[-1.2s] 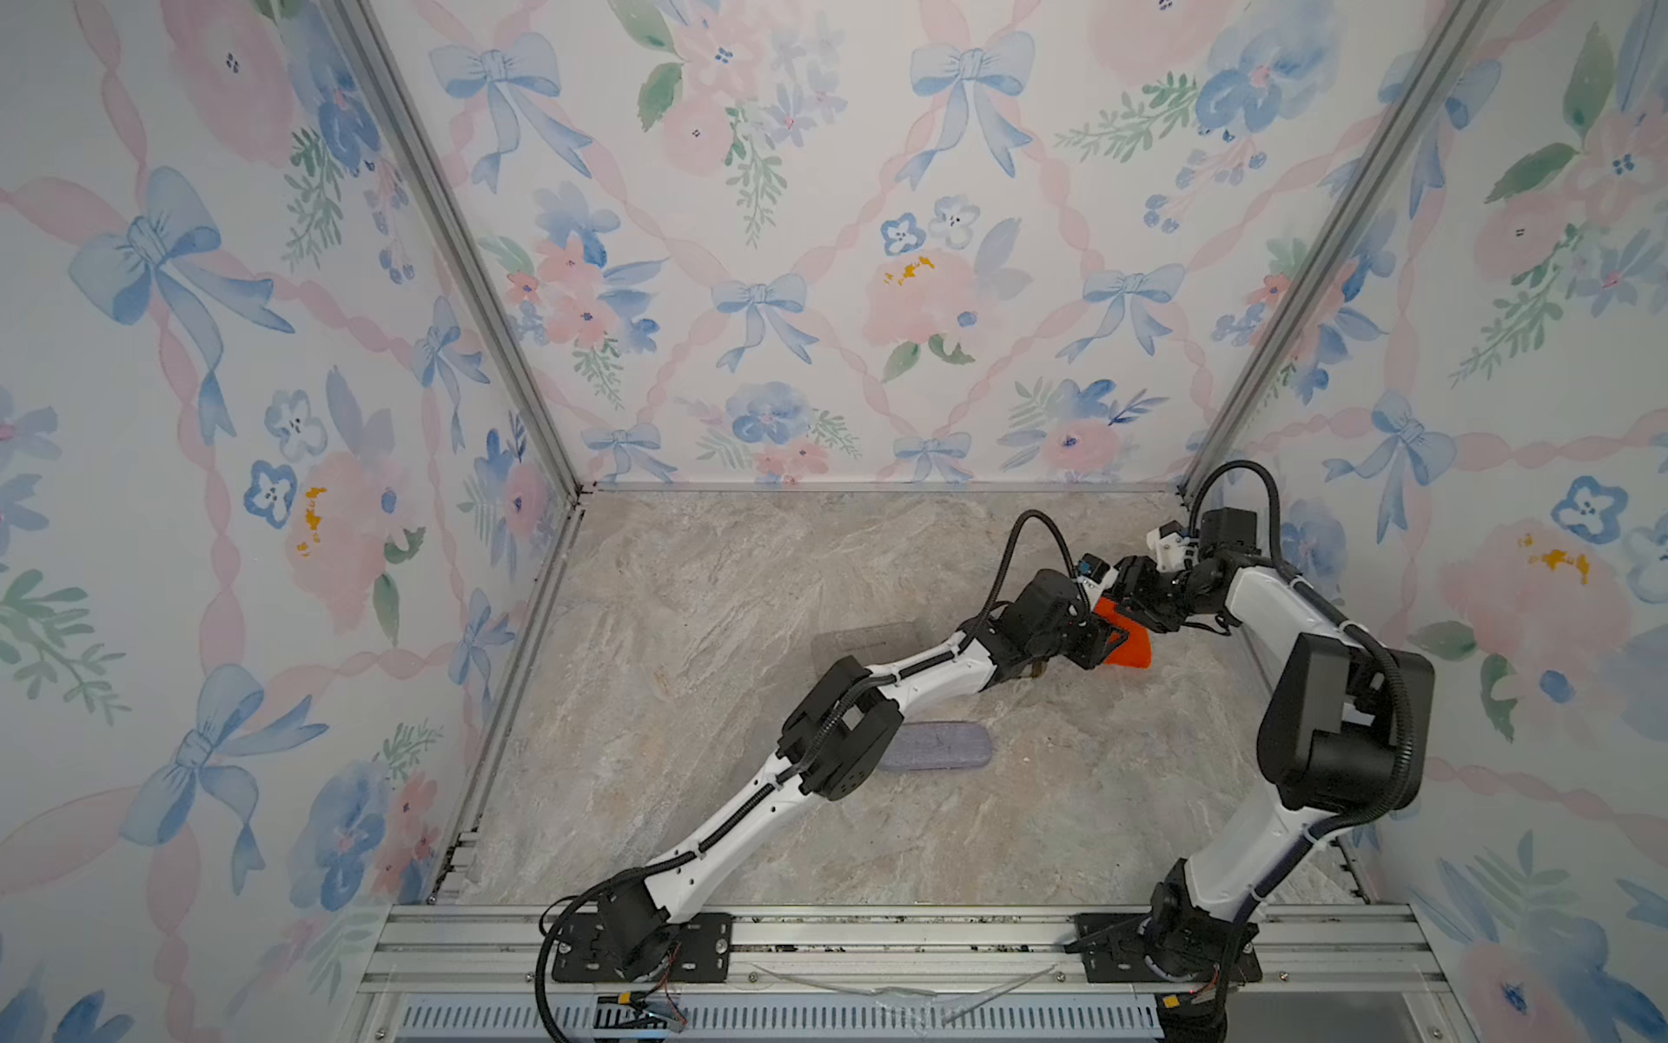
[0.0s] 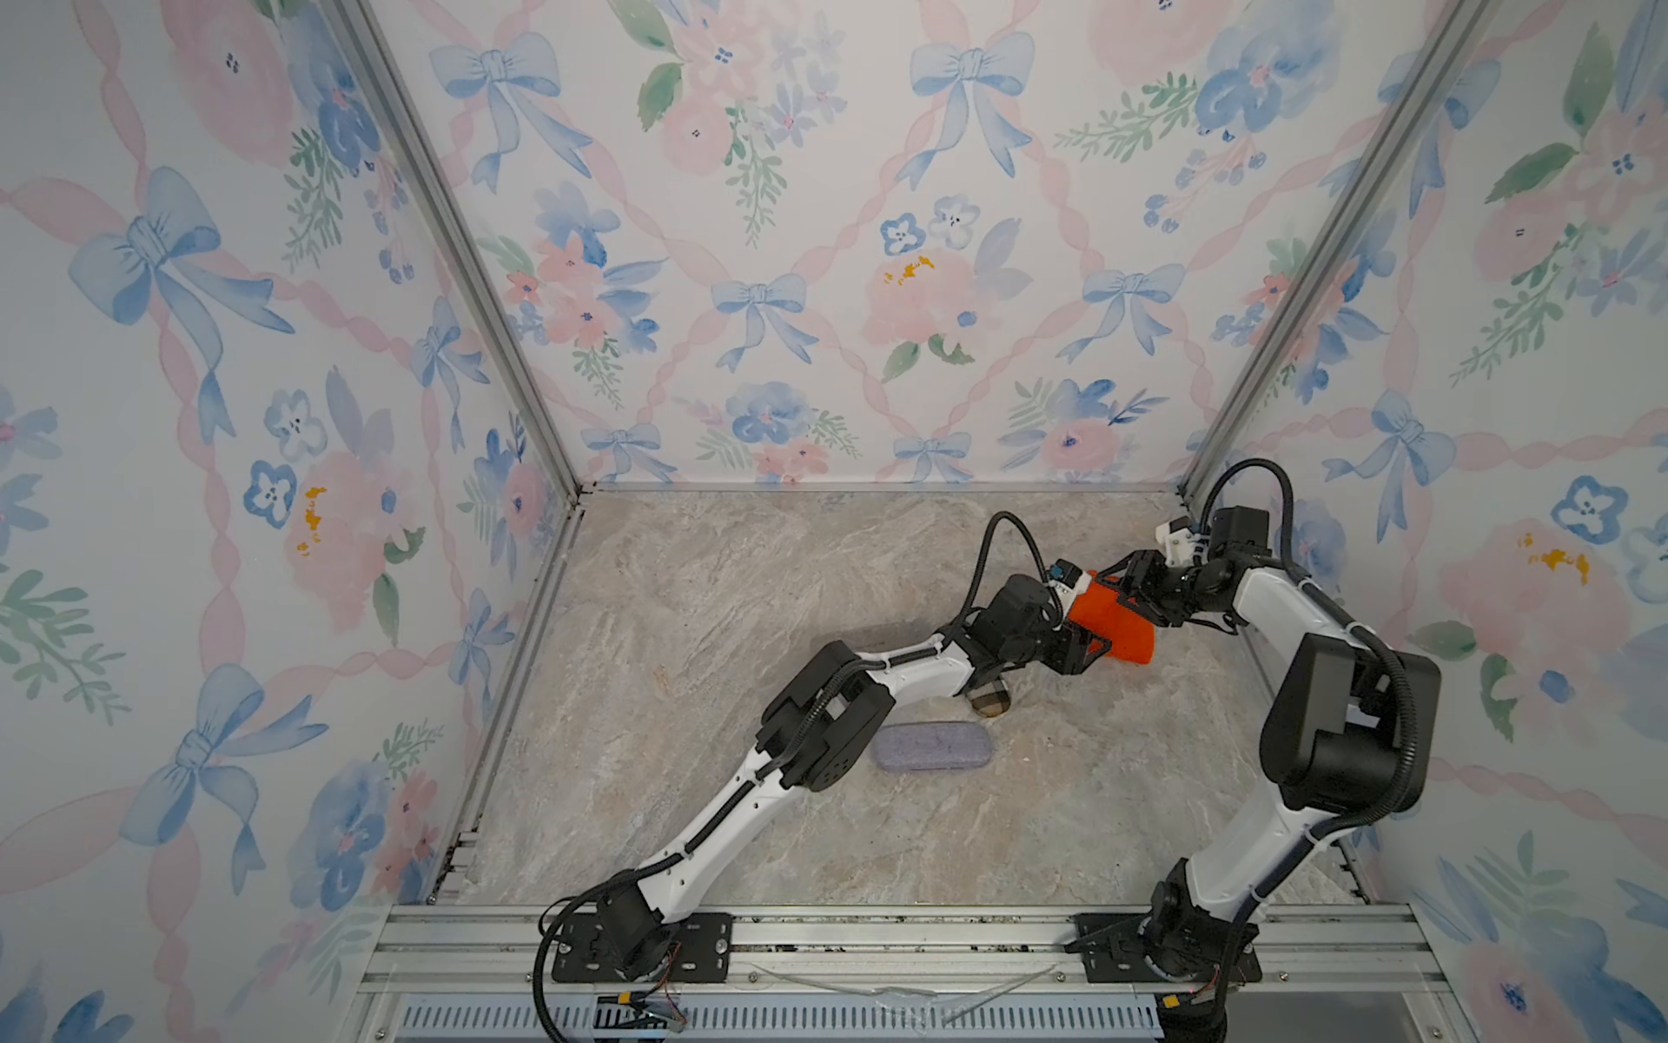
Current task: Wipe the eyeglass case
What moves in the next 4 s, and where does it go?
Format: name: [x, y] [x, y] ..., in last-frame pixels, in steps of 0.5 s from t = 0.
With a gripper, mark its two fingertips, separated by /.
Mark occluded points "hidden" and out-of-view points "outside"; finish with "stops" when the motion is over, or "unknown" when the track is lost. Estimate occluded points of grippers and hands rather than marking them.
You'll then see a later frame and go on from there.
robot's left gripper: [1085, 631]/[1112, 645] [1112, 621]/[1125, 627] [1087, 627]/[1101, 630] [1092, 630]/[1109, 633] [1125, 667]/[1151, 670] [1032, 558]/[1090, 577] [712, 597]/[778, 599] [651, 663]/[717, 662] [646, 643]/[710, 642]
robot's right gripper: [1097, 578]/[1118, 597] [1096, 581]/[1113, 599] [1095, 573]/[1111, 592] [1104, 554]/[1121, 573] [1130, 573]/[1146, 593] [1111, 568]/[1145, 586] [1090, 601]/[1157, 599] [1076, 645]/[1140, 646] [1077, 623]/[1137, 626]

